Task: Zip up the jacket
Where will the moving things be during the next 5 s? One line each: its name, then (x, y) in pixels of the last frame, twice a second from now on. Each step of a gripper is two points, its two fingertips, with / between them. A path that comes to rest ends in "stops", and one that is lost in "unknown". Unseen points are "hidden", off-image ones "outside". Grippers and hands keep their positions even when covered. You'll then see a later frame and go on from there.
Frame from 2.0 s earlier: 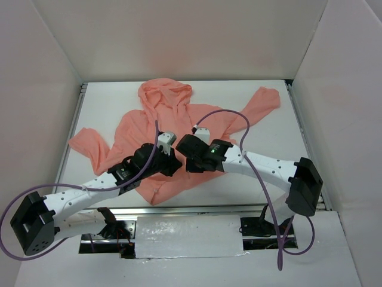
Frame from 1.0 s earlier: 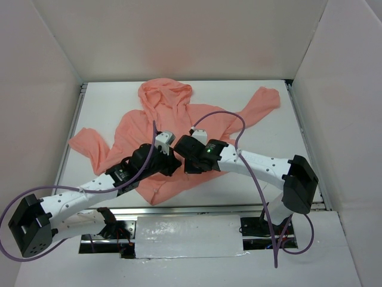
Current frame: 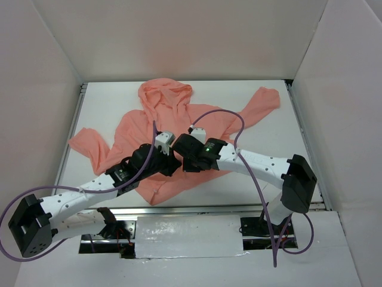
robot's left gripper: (180, 162)/(180, 162) (180, 162)/(180, 162) (180, 162)/(181, 163) (181, 163)/(181, 163) (156, 160)/(156, 160) (148, 163)/(148, 163) (149, 167)/(150, 167) (150, 167)/(151, 167) (151, 168)/(151, 168) (151, 168)/(151, 168) (161, 166)/(161, 166)
robot's right gripper: (188, 168)/(188, 168) (189, 168)/(189, 168) (189, 167)/(189, 167) (188, 165)/(188, 165) (192, 185)/(192, 185) (189, 201)/(194, 200) (188, 198)/(194, 194) (187, 201)/(193, 196) (184, 204)/(191, 198) (186, 199)/(186, 199) (191, 155)/(191, 155)

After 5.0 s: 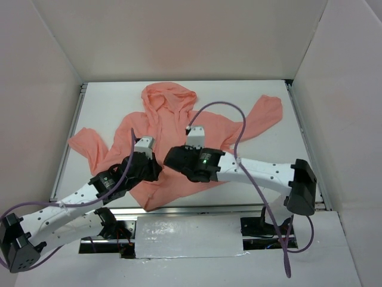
robot's left gripper: (160, 167)/(160, 167) (172, 150)/(172, 150) (181, 150)/(182, 150) (182, 154)/(182, 155) (182, 157)/(182, 158) (183, 158)/(183, 158) (183, 158)/(183, 158) (184, 158)/(184, 159) (184, 161)/(184, 161) (186, 166)/(186, 166) (184, 177)/(184, 177)
robot's right gripper: (192, 159)/(192, 159) (205, 152)/(205, 152) (193, 159)/(193, 159) (194, 163)/(194, 163) (193, 162)/(193, 162) (192, 163)/(192, 163) (191, 162)/(191, 162) (192, 161)/(192, 161) (192, 161)/(192, 161) (193, 159)/(193, 159) (192, 170)/(192, 170)

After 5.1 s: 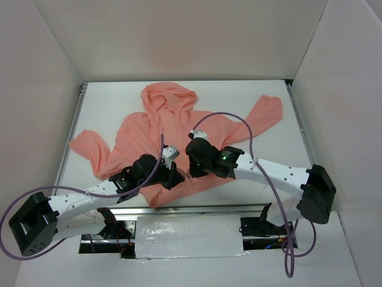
robot's left gripper: (184, 178)/(184, 178) (182, 188)/(183, 188) stops
robot's right gripper: (191, 171)/(191, 171) (189, 181)/(189, 181) (184, 184)/(186, 183) (183, 183)/(190, 180) (183, 173)/(195, 170) (192, 200)/(200, 195) (187, 201)/(195, 196) (184, 197)/(193, 192) (183, 196)/(189, 193) (186, 197)/(192, 194) (188, 195)/(192, 194)

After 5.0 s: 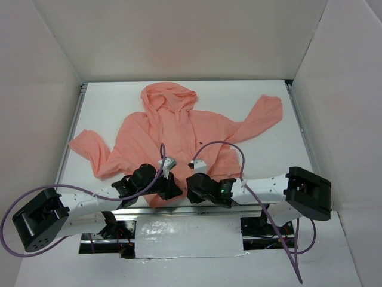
robot's right gripper: (188, 195)/(192, 194) (190, 198)/(190, 198) (187, 199)/(187, 199) (183, 202)/(183, 202) (184, 197)/(186, 195) (185, 192)/(185, 192) (187, 190)/(187, 190) (187, 188)/(187, 188) (185, 187)/(185, 187) (187, 179)/(187, 179) (185, 151)/(185, 151)

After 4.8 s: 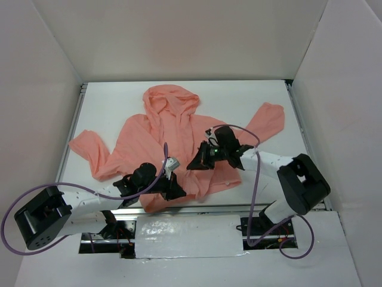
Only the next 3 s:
salmon pink hooded jacket: (176, 147) (179, 147) (189, 137) (193, 135) stops
robot's left gripper: (186, 193)/(186, 193) (185, 193)/(185, 193) (182, 185)/(182, 185) (179, 182)/(179, 182) (162, 173)/(179, 176) (112, 146)/(131, 135) (64, 158)/(85, 142)
robot's right gripper: (188, 167)/(188, 167) (185, 126)/(185, 126) (202, 67)/(202, 67) (205, 67)/(205, 67) (204, 52)/(215, 59) (230, 62)/(245, 70) (247, 135)/(264, 137)

